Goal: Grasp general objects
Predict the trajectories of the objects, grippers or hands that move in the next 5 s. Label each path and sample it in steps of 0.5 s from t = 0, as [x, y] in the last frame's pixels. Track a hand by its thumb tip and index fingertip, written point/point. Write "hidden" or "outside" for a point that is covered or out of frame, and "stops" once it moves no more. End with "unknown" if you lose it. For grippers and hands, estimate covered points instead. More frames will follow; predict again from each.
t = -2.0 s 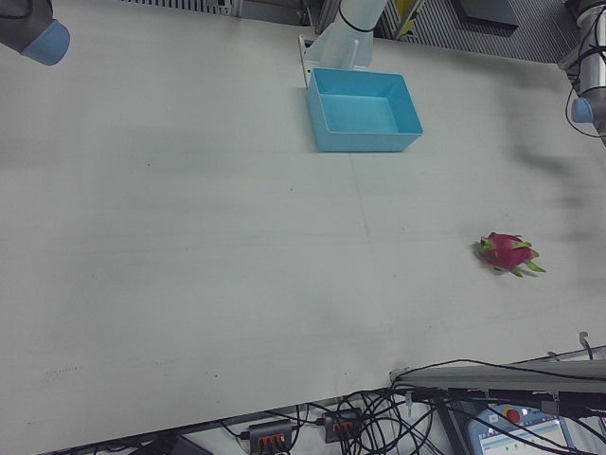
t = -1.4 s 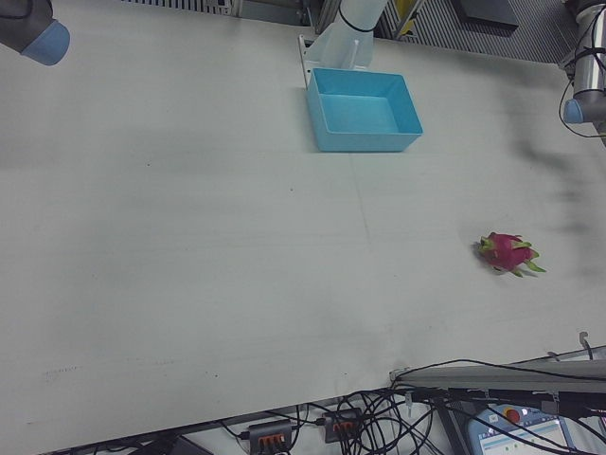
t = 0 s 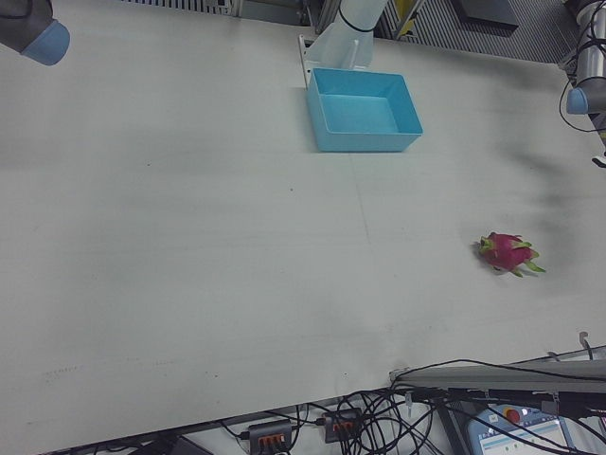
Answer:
white robot hand: [593, 159]/[604, 214] [555, 176]/[579, 232] [523, 192]/[555, 248] [516, 202]/[543, 256] [508, 212]/[531, 263] [503, 217]/[522, 267] [499, 221]/[516, 270] [496, 225]/[513, 275] [494, 225]/[510, 274] [491, 222]/[508, 268] [487, 220]/[505, 262]

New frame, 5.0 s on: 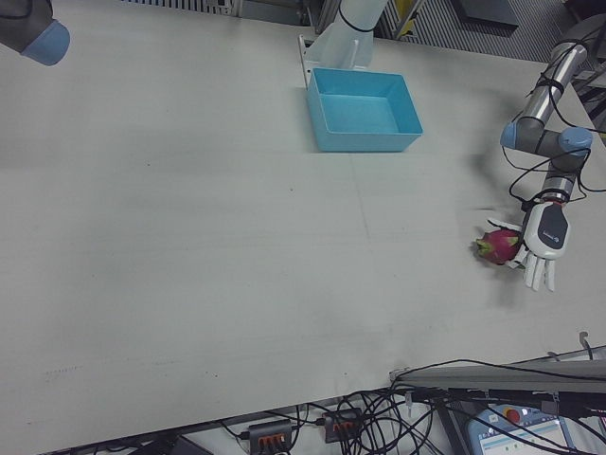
pink dragon fruit: [502, 246] [499, 239] [497, 231] [491, 201] [484, 170] [476, 141] [463, 123] [450, 105] [438, 98] [425, 90] [413, 83]
white robot hand: [488, 220]/[506, 263] [484, 218]/[500, 256] [481, 215]/[494, 249] [478, 184]/[485, 221] [474, 153]/[476, 191] [470, 123]/[466, 163] [459, 104]/[452, 143] [448, 86]/[438, 124] [435, 79]/[424, 117] [423, 72]/[411, 109] [411, 65]/[397, 102]

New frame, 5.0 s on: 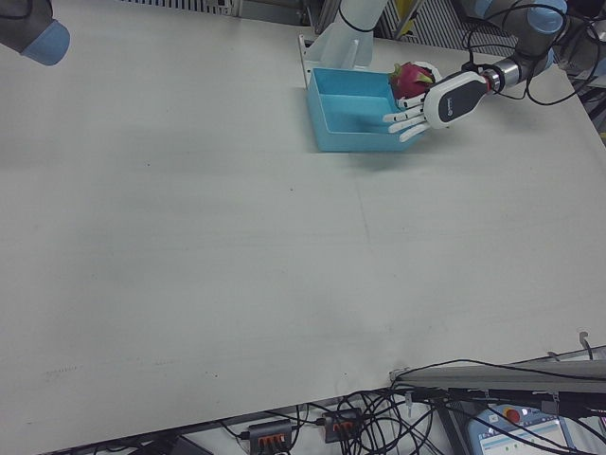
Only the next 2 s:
white robot hand: [411, 65]/[398, 102] [409, 60]/[394, 98] [414, 54]/[393, 94] [421, 47]/[392, 91] [426, 43]/[392, 89]

